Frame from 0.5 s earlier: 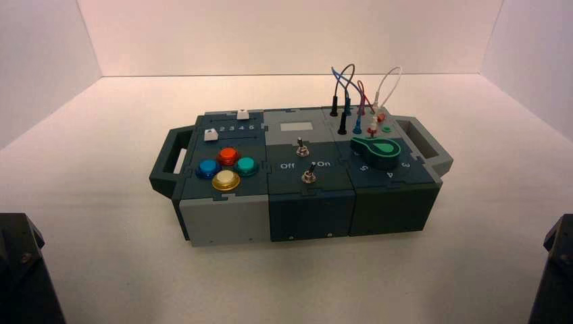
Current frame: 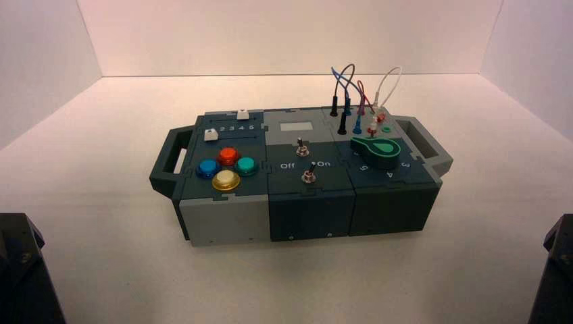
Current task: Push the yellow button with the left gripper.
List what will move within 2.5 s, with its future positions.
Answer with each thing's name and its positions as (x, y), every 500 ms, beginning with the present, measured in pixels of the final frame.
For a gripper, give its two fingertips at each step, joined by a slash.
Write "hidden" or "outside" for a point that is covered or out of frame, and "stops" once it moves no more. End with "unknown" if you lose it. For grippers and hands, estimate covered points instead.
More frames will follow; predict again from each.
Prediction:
robot's left gripper: outside outside (163, 11)/(163, 11) (204, 99)/(204, 99) (238, 159)/(238, 160) (226, 181)/(226, 181)
robot's right gripper: outside outside outside (362, 25)/(362, 25) (358, 27)/(359, 27) (358, 28)/(358, 28)

